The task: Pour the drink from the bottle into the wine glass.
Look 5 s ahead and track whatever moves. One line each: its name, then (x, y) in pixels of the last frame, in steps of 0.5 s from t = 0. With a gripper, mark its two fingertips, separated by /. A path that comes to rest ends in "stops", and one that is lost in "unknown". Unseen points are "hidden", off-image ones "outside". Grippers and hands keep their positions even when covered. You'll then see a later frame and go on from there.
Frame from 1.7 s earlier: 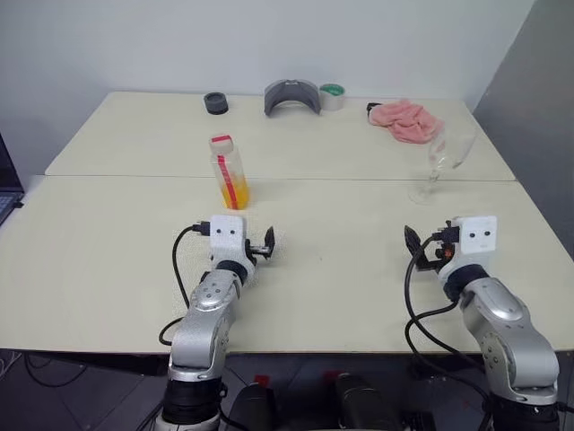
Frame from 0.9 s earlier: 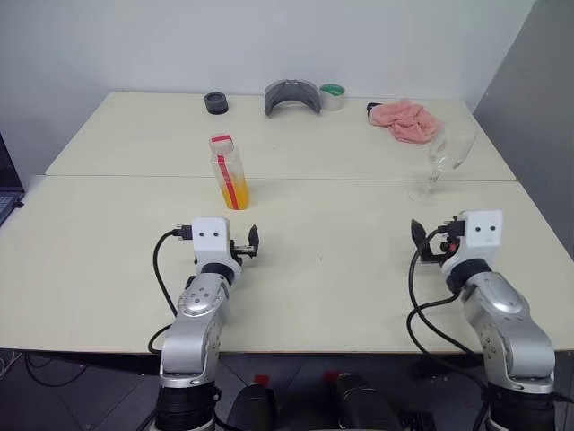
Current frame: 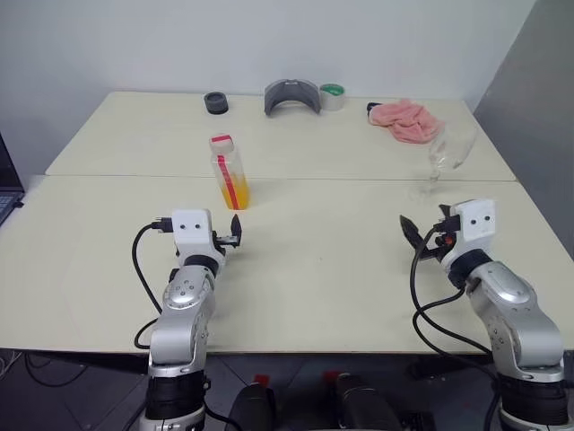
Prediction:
clear bottle of orange drink: (231, 174) (232, 174) (233, 173) (233, 173) (233, 173) (233, 173) (233, 173) (234, 173) (235, 174) (236, 174) (245, 175)
white bottle cap with red stripe: (222, 144) (223, 143) (224, 142) (224, 142) (224, 142) (224, 142) (224, 142) (226, 142) (228, 142) (230, 142) (239, 143)
left gripper: (236, 214)/(182, 215) (243, 205)/(191, 205) (250, 196)/(200, 195) (251, 180)/(202, 179) (254, 161)/(206, 159) (257, 153)/(209, 151) (257, 153)/(210, 151) (255, 150)/(211, 149) (250, 148)/(215, 148) (247, 150)/(219, 149) (257, 152)/(230, 150)
right gripper: (400, 215)/(439, 205) (374, 211)/(404, 192) (349, 208)/(369, 179) (346, 207)/(367, 177) (345, 204)/(367, 175) (345, 201)/(369, 173) (346, 200)/(370, 172) (346, 200)/(370, 171) (346, 200)/(370, 171) (346, 200)/(370, 171) (343, 190)/(368, 162)

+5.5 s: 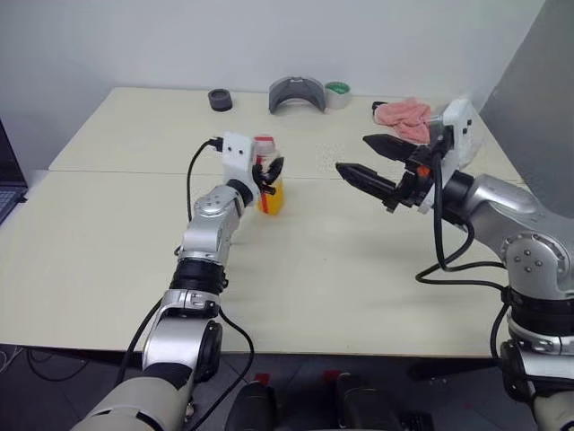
clear bottle of orange drink: (267, 177) (308, 185) (325, 197) (325, 201) (327, 204) (326, 204) (325, 208) (324, 219) (323, 228) (321, 236) (321, 231)
white bottle cap with red stripe: (264, 145) (307, 146) (326, 155) (327, 160) (329, 164) (329, 166) (329, 171) (328, 182) (327, 192) (327, 203) (326, 197)
left gripper: (283, 157)/(258, 151) (331, 169)/(312, 158) (352, 189)/(339, 172) (352, 194)/(340, 177) (353, 198)/(341, 181) (352, 198)/(340, 181) (352, 203)/(340, 186) (352, 216)/(341, 196) (351, 227)/(341, 207) (349, 238)/(341, 217) (348, 231)/(339, 210)
right gripper: (335, 164)/(362, 137) (325, 153)/(352, 127) (319, 159)/(344, 131) (311, 165)/(337, 136) (304, 170)/(331, 141) (302, 168)/(326, 145) (306, 170)/(321, 152) (310, 185)/(320, 162) (319, 201)/(326, 168) (329, 218)/(332, 173) (320, 204)/(332, 166)

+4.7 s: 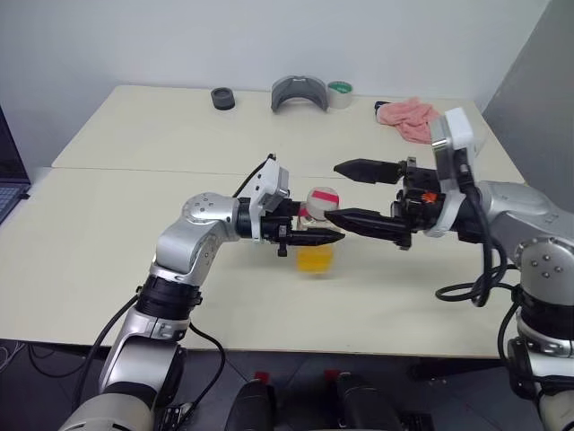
clear bottle of orange drink: (318, 235) (323, 227) (327, 220) (328, 218) (327, 221) (330, 224) (331, 222) (331, 218) stops
white bottle cap with red stripe: (323, 202) (328, 193) (333, 185) (333, 183) (331, 186) (333, 189) (334, 188) (335, 181) (336, 179) stops
left gripper: (345, 235)/(337, 215) (350, 227)/(341, 207) (354, 220)/(344, 200) (356, 218)/(345, 198) (357, 222)/(345, 201) (359, 225)/(348, 204) (360, 224)/(348, 204) (359, 218)/(347, 198) stops
right gripper: (324, 214)/(334, 168) (318, 198)/(330, 165) (312, 183)/(327, 163) (310, 182)/(322, 163) (310, 192)/(311, 168) (314, 215)/(304, 177) (324, 203)/(327, 158) (303, 189)/(332, 154) (302, 176)/(338, 151) (307, 171)/(326, 156) (310, 177)/(325, 159)

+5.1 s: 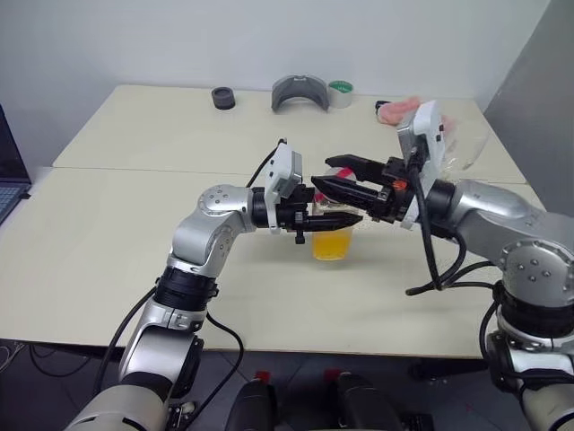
right gripper: (310, 179)/(325, 160) (307, 186)/(307, 163) (312, 204)/(304, 161) (327, 198)/(336, 155) (304, 181)/(336, 149) (304, 179)/(338, 148) (311, 180)/(344, 149) (318, 182)/(350, 149) (326, 184)/(357, 151) (329, 186)/(360, 152) (335, 189)/(365, 154)

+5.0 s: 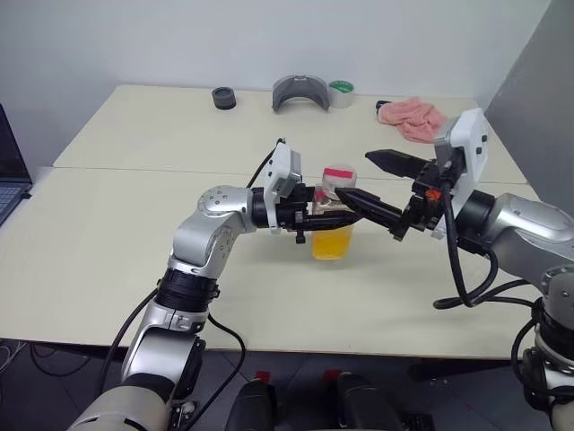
right gripper: (335, 189)/(365, 154) (339, 190)/(370, 156) (344, 190)/(375, 158) (345, 192)/(375, 160) (342, 192)/(370, 159) (333, 188)/(361, 154) (323, 182)/(352, 150) (317, 177)/(347, 143) (309, 174)/(339, 140) (301, 166)/(333, 133) (326, 181)/(352, 145)

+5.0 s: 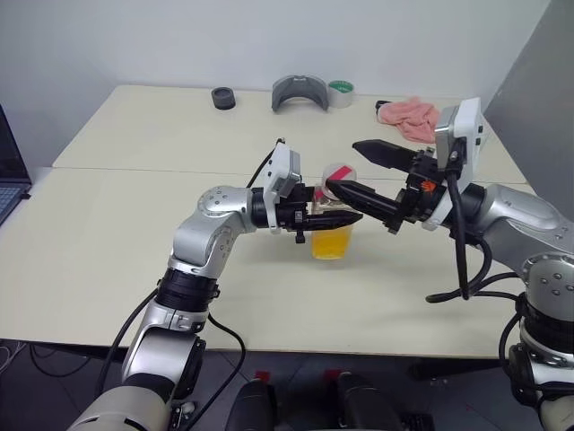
clear bottle of orange drink: (334, 215) (334, 215) (334, 215) (334, 215) (334, 215) (334, 215) (334, 215) (335, 215) (338, 216) (335, 211) (314, 182)
white bottle cap with red stripe: (339, 178) (339, 178) (339, 177) (339, 175) (339, 176) (339, 176) (340, 176) (370, 200) (407, 230) (428, 252) hidden
left gripper: (363, 215)/(352, 197) (362, 215)/(351, 197) (362, 214)/(351, 196) (362, 214)/(351, 195) (362, 214)/(351, 195) (362, 214)/(351, 195) (362, 214)/(351, 195) (364, 214)/(352, 195) (366, 216)/(355, 197) (363, 210)/(351, 191) (339, 176)/(323, 161)
right gripper: (326, 181)/(352, 145) (320, 187)/(347, 151) (317, 178)/(345, 144) (310, 176)/(339, 143) (307, 174)/(336, 141) (304, 180)/(332, 146) (314, 169)/(328, 151) (346, 187)/(361, 174) (387, 213)/(404, 205) (405, 232)/(426, 225) (387, 231)/(414, 207)

